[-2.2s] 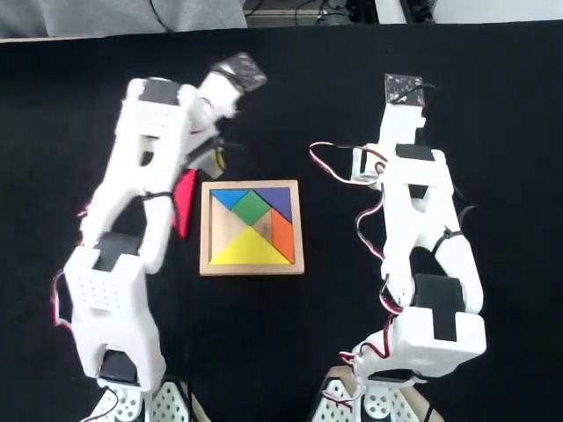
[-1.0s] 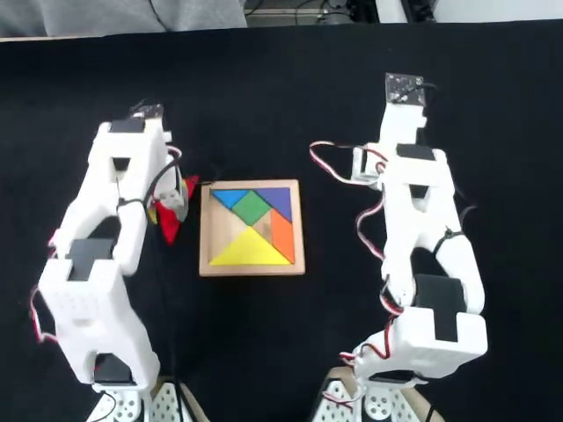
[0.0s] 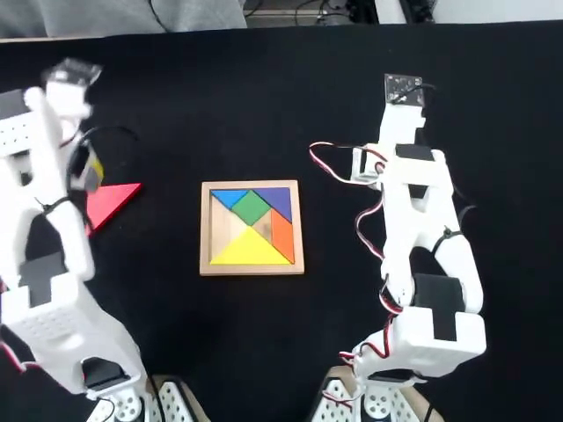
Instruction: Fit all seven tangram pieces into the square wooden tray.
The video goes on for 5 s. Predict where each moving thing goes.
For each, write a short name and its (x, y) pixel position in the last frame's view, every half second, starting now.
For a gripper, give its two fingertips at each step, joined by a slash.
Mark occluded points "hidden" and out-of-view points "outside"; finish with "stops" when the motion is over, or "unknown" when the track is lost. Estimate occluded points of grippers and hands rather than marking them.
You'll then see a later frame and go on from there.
large red triangle piece: (105, 203) (105, 203) (103, 214) (103, 214) (103, 214) (103, 214) (103, 214) (100, 218) (97, 222) (80, 229) (64, 235)
left gripper: (77, 188)/(95, 188) (121, 185)/(142, 184) (101, 232)/(124, 233) (90, 234)/(113, 232) (129, 188)/(152, 181) (126, 191)/(149, 184) (124, 193)/(147, 186) (118, 206)/(144, 203) (113, 222)/(141, 224) (86, 231)/(116, 227) (58, 240)/(92, 229)

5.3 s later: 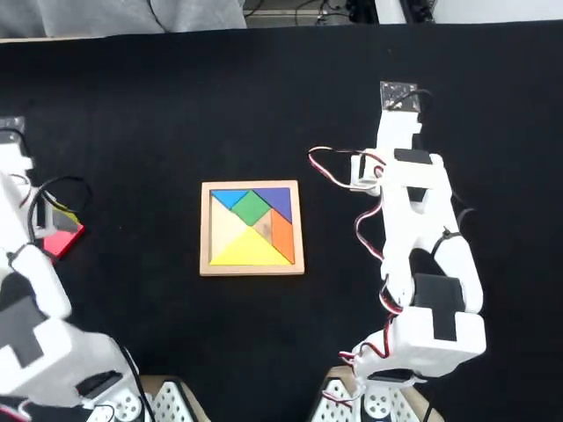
left gripper: (42, 246)/(77, 230) (44, 253)/(87, 237) (40, 248)/(92, 227) (40, 251)/(104, 232) (39, 248)/(98, 224) (40, 248)/(95, 226) (40, 248)/(93, 227) (40, 247)/(95, 225) (44, 245)/(102, 230) (45, 244)/(102, 234) (46, 244)/(98, 232)

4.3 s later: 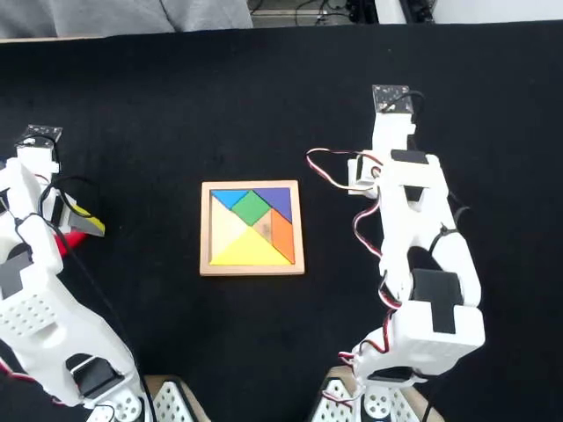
large red triangle piece: (57, 237) (56, 238) (44, 250) hidden hidden hidden hidden (32, 296) (34, 298) (36, 300) (38, 301)
left gripper: (46, 244)/(104, 235) (44, 244)/(98, 232) (49, 243)/(97, 231) (26, 255)/(78, 246) outside outside outside (0, 295)/(11, 251) (5, 295)/(20, 264) (12, 297)/(35, 284) (29, 305)/(63, 309)

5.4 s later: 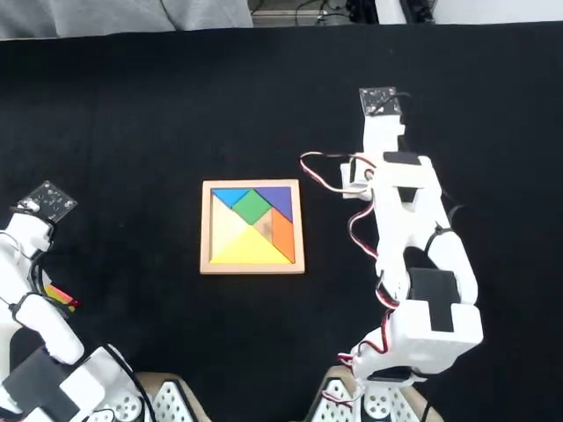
large red triangle piece: (38, 301) (38, 301) (38, 301) (38, 301) (38, 301) (38, 301) (38, 301) (38, 301) (37, 301) (36, 302) (53, 302)
left gripper: (39, 309)/(73, 311) (22, 311)/(53, 288) (12, 318)/(41, 240) (26, 347)/(47, 265) (15, 343)/(19, 262) (24, 340)/(33, 256) (34, 333)/(38, 256) (45, 325)/(40, 259) (43, 325)/(40, 264) (41, 326)/(39, 270) (40, 308)/(45, 264)

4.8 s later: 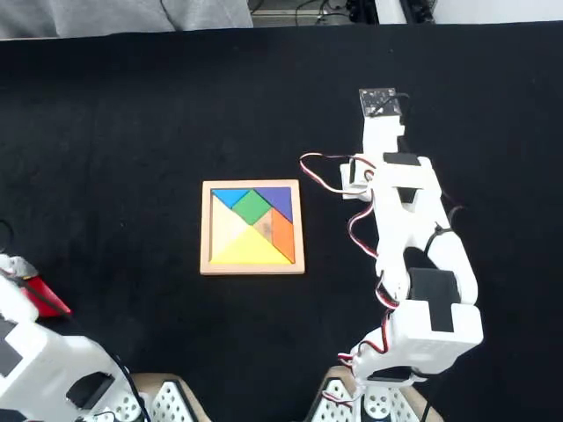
large red triangle piece: (35, 302) (90, 302) (112, 302) stops
left gripper: (39, 327)/(38, 273) (41, 269)/(59, 244) (60, 263)/(85, 254) (76, 282)/(106, 269) (83, 294)/(123, 268) (90, 306)/(139, 267) (91, 318)/(142, 280) (93, 314)/(143, 277) (93, 313)/(136, 282) (92, 308)/(134, 281) (94, 307)/(147, 281)

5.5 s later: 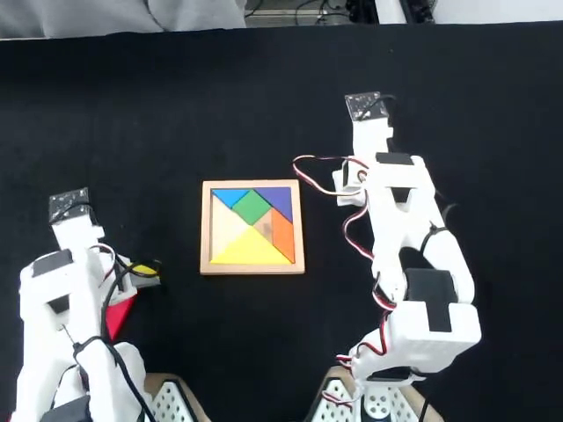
large red triangle piece: (108, 302) (109, 301) (109, 301) (108, 301) (111, 269) (112, 258) (113, 258) (113, 258) (113, 258) (118, 253) (121, 250)
left gripper: (95, 306)/(160, 282) (94, 306)/(156, 285) (93, 306)/(151, 288) (93, 306)/(145, 289) (113, 262)/(175, 241) (104, 250)/(169, 230) (79, 258)/(142, 236) (91, 267)/(152, 255) (91, 266)/(150, 254) (100, 257)/(156, 247) (106, 251)/(159, 244)

